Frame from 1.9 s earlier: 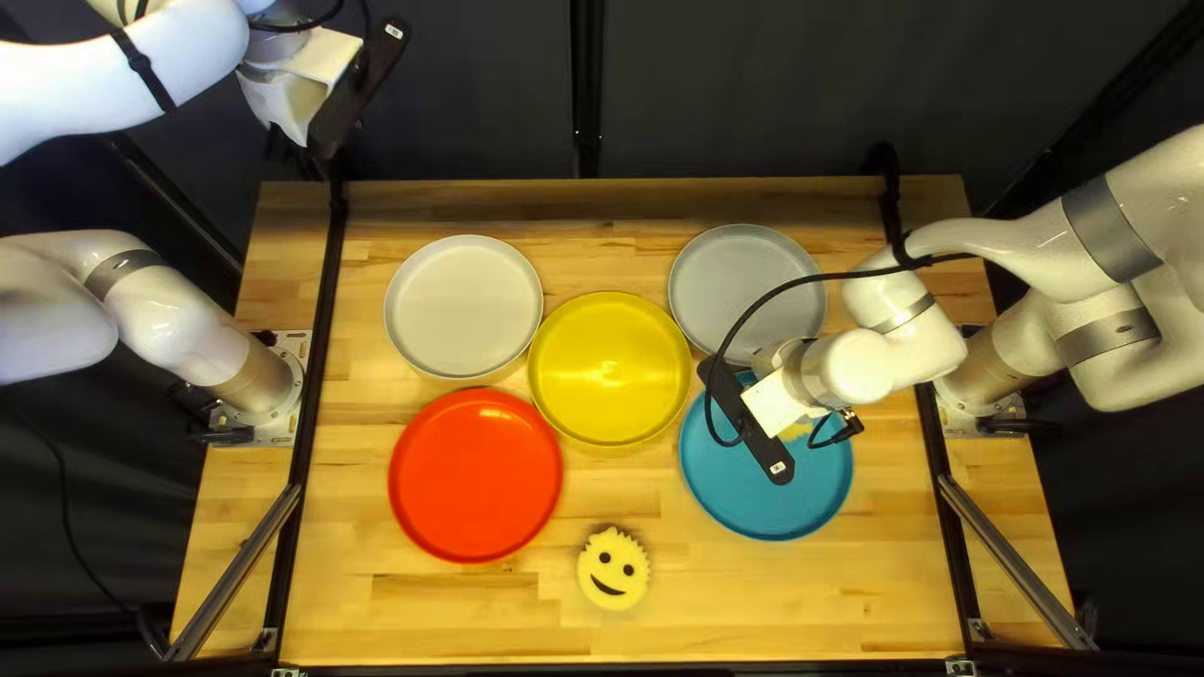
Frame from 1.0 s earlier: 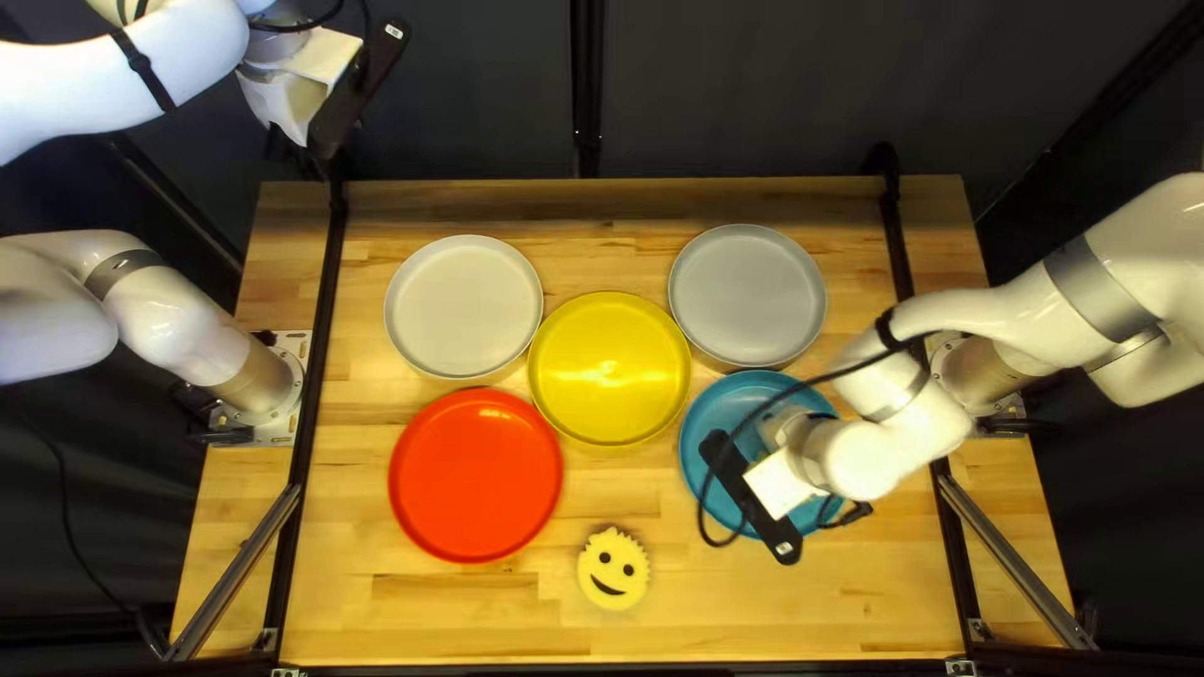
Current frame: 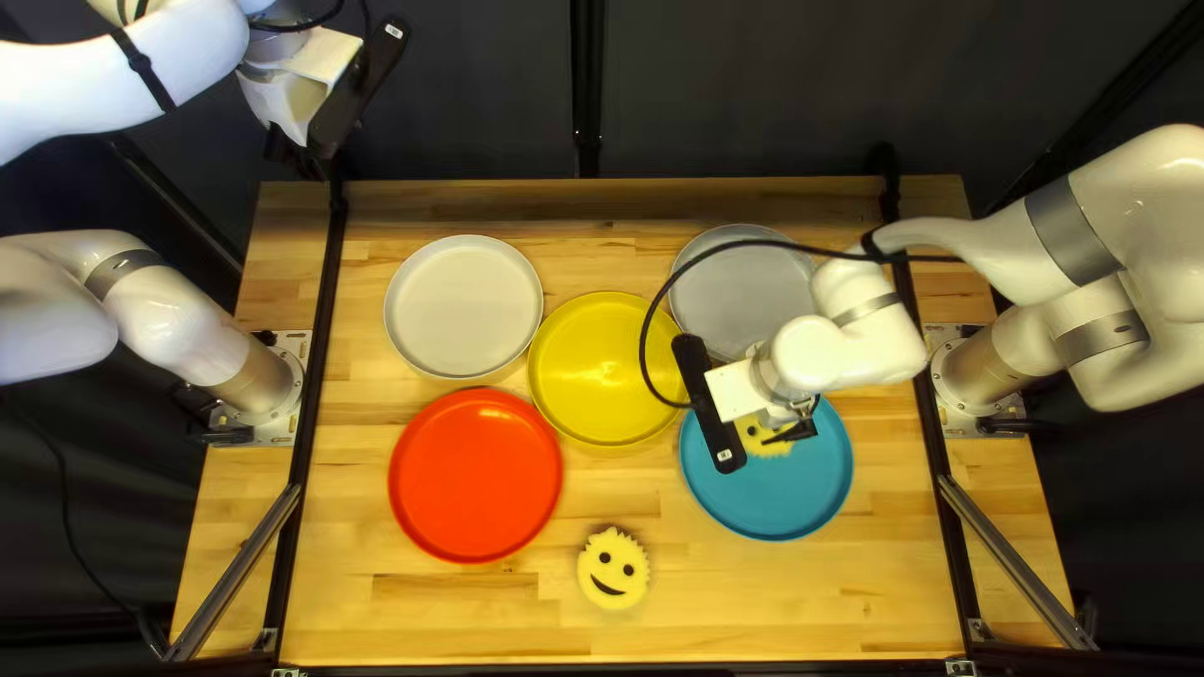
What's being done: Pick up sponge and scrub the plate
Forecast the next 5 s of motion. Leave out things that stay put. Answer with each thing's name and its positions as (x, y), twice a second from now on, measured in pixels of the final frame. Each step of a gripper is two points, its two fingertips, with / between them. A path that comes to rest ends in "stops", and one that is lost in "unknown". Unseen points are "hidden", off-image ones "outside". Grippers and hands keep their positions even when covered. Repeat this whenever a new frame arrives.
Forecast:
yellow and green smiley sponge: (764, 425) (757, 422) (750, 419) (744, 434) (743, 449) (746, 401) (734, 368) (700, 358) (656, 355) (645, 364) (634, 372)
robot's right gripper: (756, 395)/(756, 395) (753, 444)/(753, 444) (740, 403)/(740, 403) (741, 403)/(741, 403) (740, 421)/(740, 421) (743, 353)/(743, 353) (740, 337)/(740, 337) (706, 323)/(706, 323) (647, 315)/(647, 315) (646, 323)/(646, 323) (633, 339)/(633, 339)

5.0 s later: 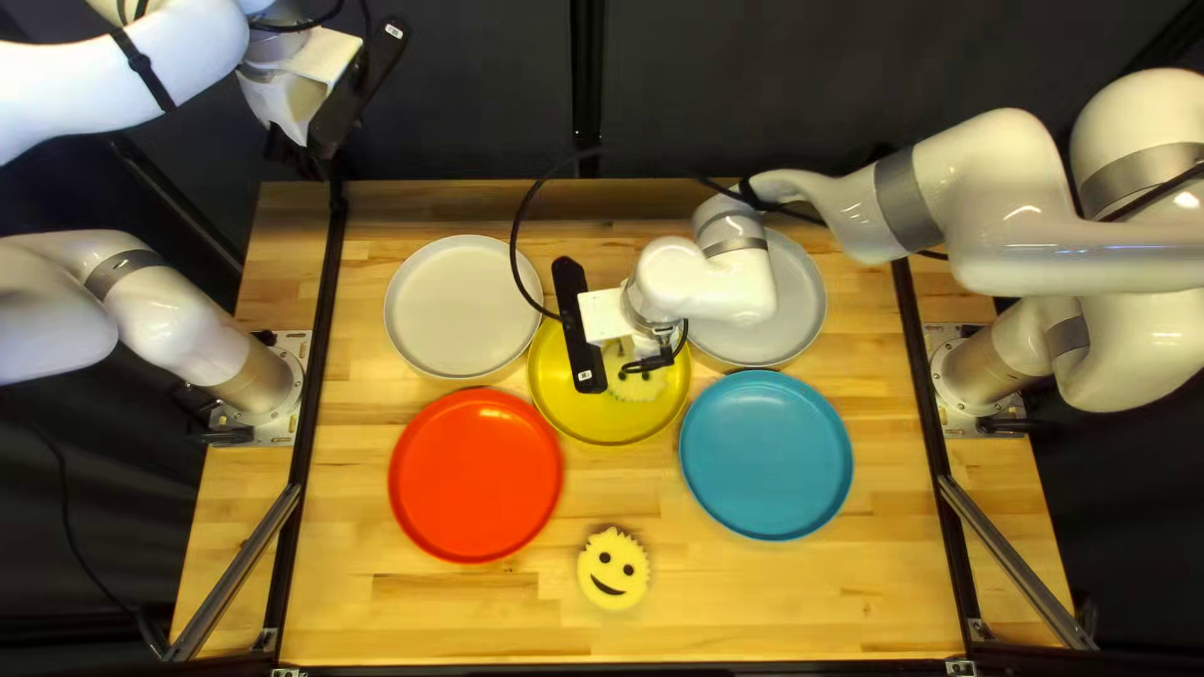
yellow and green smiley sponge: (634, 372) (637, 344) (642, 352) (641, 363) (629, 340) (620, 353) (617, 372) (600, 342) (589, 367) (579, 351) (582, 344)
robot's right gripper: (633, 339)/(633, 339) (634, 303)/(634, 303) (635, 322)/(635, 322) (634, 338)/(634, 338) (619, 298)/(619, 298) (616, 327)/(616, 327) (611, 340)/(611, 340) (597, 306)/(597, 306) (588, 336)/(588, 336) (578, 319)/(578, 319) (577, 324)/(577, 324)

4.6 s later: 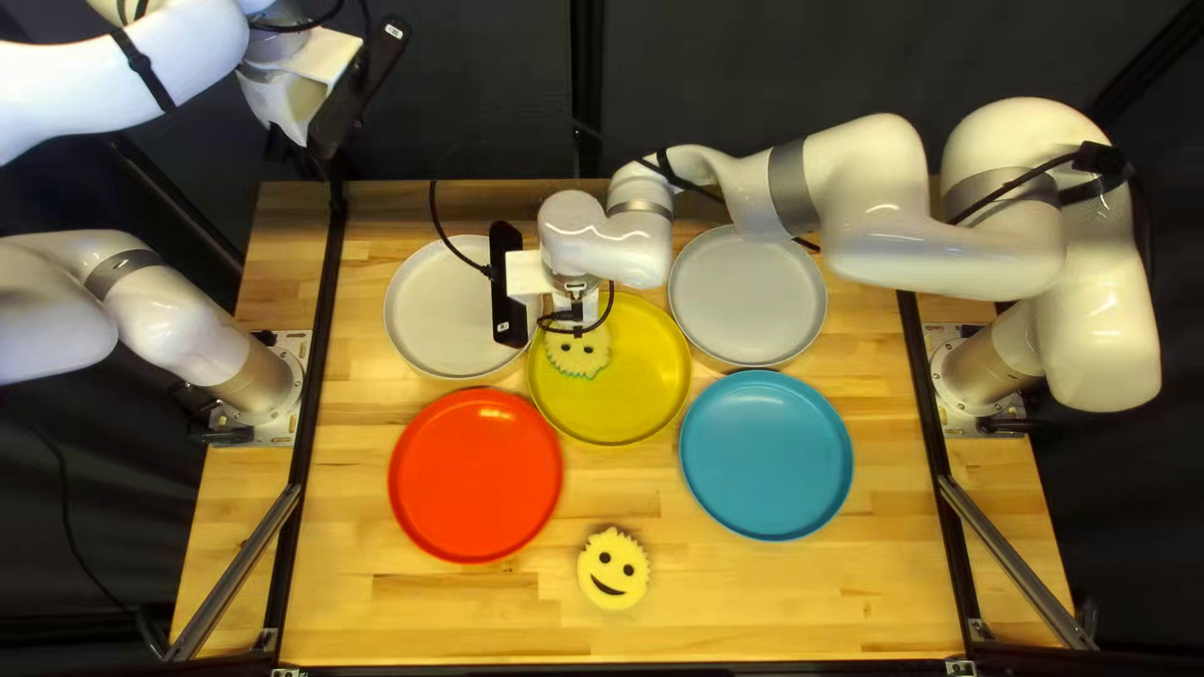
yellow and green smiley sponge: (578, 348) (582, 344) (587, 340) (590, 346) (590, 361) (591, 367) (599, 337) (594, 378) (607, 360) (624, 333) (631, 336)
robot's right gripper: (579, 315)/(579, 315) (576, 328)/(576, 328) (582, 325)/(582, 325) (595, 294)/(595, 294) (587, 338)/(587, 338) (591, 331)/(591, 331) (600, 299)/(600, 299) (589, 352)/(589, 352) (606, 325)/(606, 325) (617, 309)/(617, 309) (615, 354)/(615, 354)

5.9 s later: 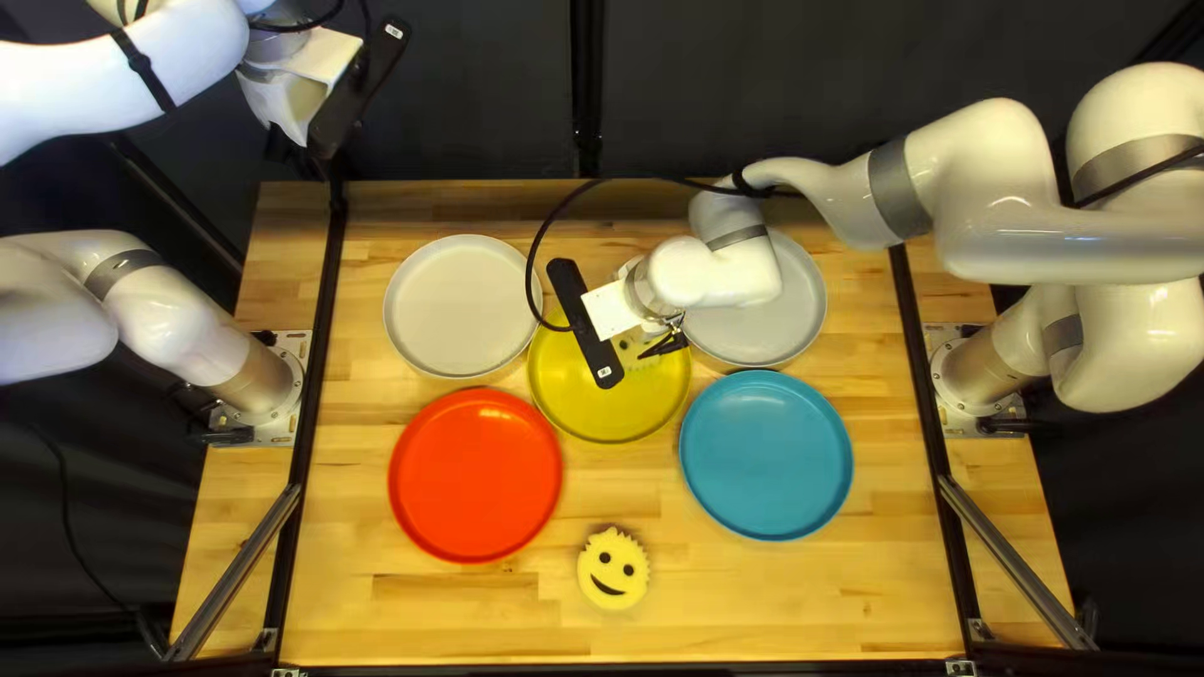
yellow and green smiley sponge: (643, 340) (651, 380) (640, 345) (640, 342) (629, 379) (614, 347) (625, 306) (624, 256) (622, 235) stops
robot's right gripper: (626, 310)/(626, 310) (632, 349)/(632, 349) (626, 315)/(626, 315) (628, 312)/(628, 312) (610, 352)/(610, 352) (607, 314)/(607, 314) (624, 281)/(624, 281) (630, 222)/(627, 203) (626, 220)/(630, 171) (657, 216)/(661, 165) (755, 195)/(758, 142)

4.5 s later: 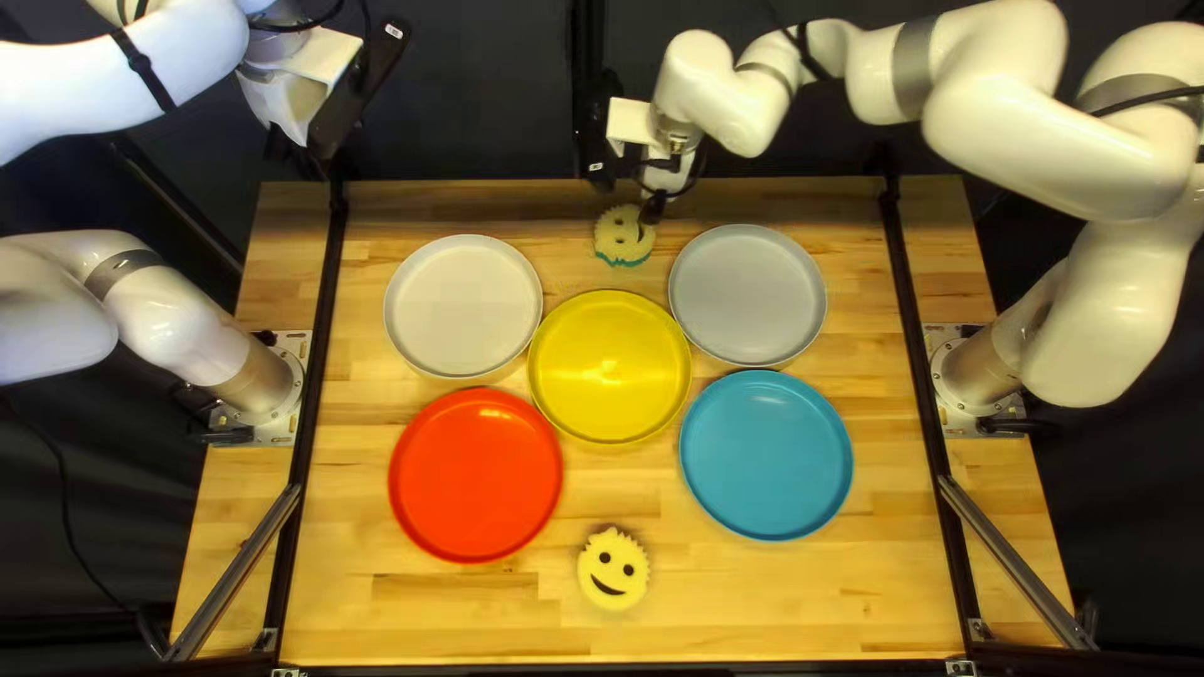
robot's left gripper: (349, 123)/(312, 174) (349, 123)/(312, 174) (349, 123)/(312, 174) (349, 123)/(312, 174) (363, 125)/(326, 176) (474, 198)/(433, 254) (546, 316)/(499, 374) (582, 367)/(535, 422) (618, 465)/(566, 519) (617, 472)/(565, 526) (616, 541)/(564, 592)
robot's right gripper: (655, 216)/(659, 166) (752, 196)/(755, 142) (842, 163)/(844, 106) (886, 137)/(886, 77) stops

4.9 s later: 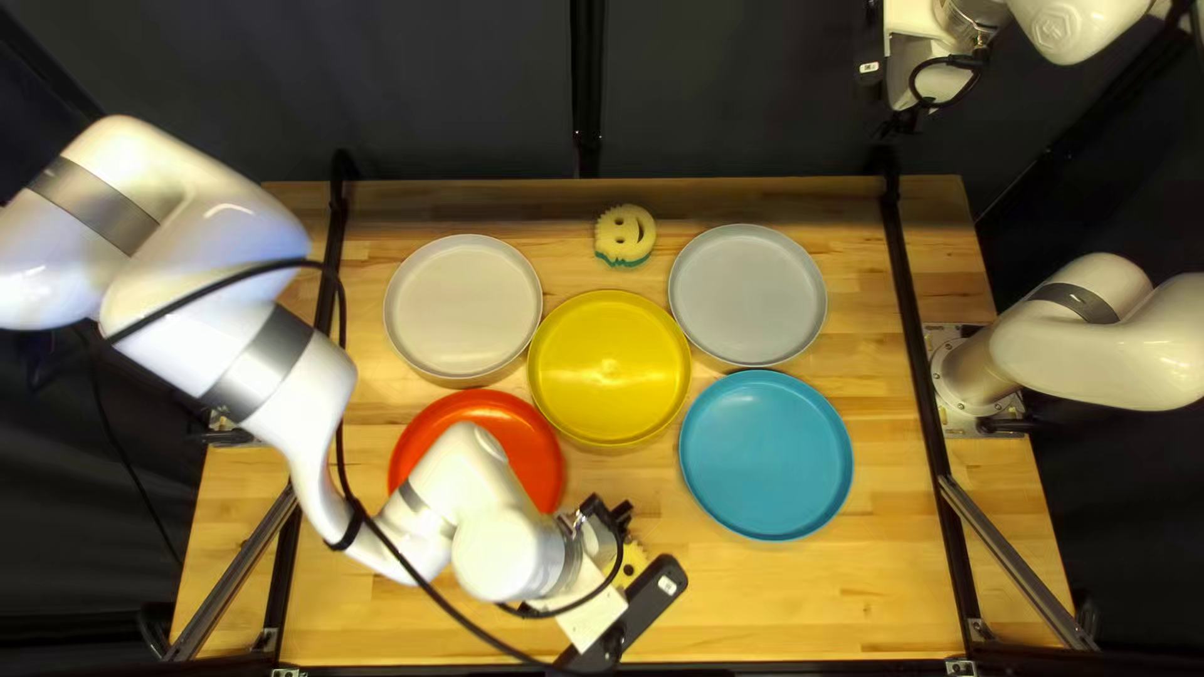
yellow smiley sponge: (613, 568) (613, 568) (613, 568) (616, 564) (619, 562) (619, 562) (620, 562) (621, 562) (617, 560) (611, 555) (595, 542)
robot's left gripper: (617, 532)/(564, 584) (603, 563)/(555, 611) (599, 550)/(555, 599) (585, 576)/(585, 576) (585, 576)/(585, 576) (603, 551)/(559, 600) (604, 548)/(561, 599) (600, 543)/(558, 594) (583, 568)/(583, 568) (582, 568)/(582, 568) (571, 556)/(571, 556)

